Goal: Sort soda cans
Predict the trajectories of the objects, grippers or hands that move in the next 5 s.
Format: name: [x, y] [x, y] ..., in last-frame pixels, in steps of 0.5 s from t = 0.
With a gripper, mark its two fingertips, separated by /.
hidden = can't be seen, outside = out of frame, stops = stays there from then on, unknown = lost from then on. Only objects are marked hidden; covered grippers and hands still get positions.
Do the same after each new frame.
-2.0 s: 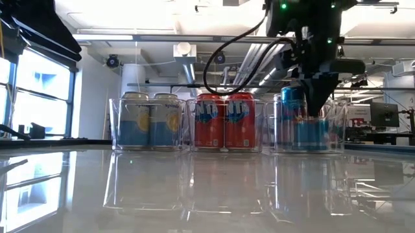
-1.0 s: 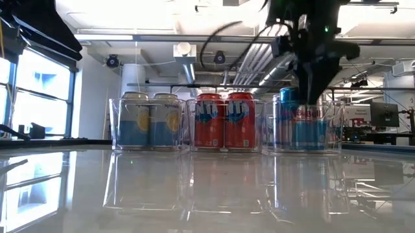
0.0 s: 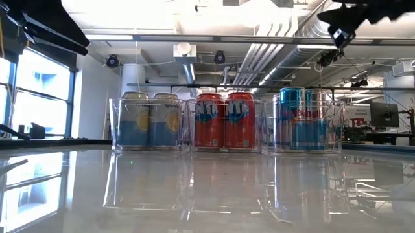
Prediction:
robot's left gripper: [88, 52]/[90, 44] [91, 49]/[93, 41] [94, 45]/[98, 37] [114, 54]/[114, 43] [119, 32]/[119, 23] [106, 50]/[105, 44] [117, 62]/[117, 62] [113, 70]/[113, 70] [113, 75]/[113, 75] [113, 75]/[113, 75] [111, 69]/[111, 69]
robot's right gripper: [329, 0]/[318, 17] outside/[338, 7] [352, 11]/[337, 25] [345, 35]/[332, 48] [340, 44]/[329, 55] [339, 46]/[329, 57] [339, 45]/[329, 56] [342, 47]/[330, 58] [344, 46]/[331, 57] [351, 44]/[336, 56] [352, 43]/[337, 55]

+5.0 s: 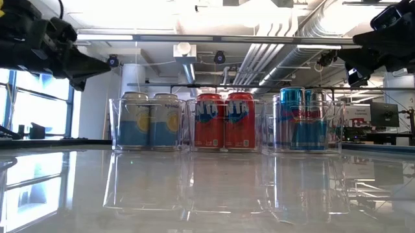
robot's left gripper: [111, 69]/[111, 69] [110, 55]/[110, 55] stops

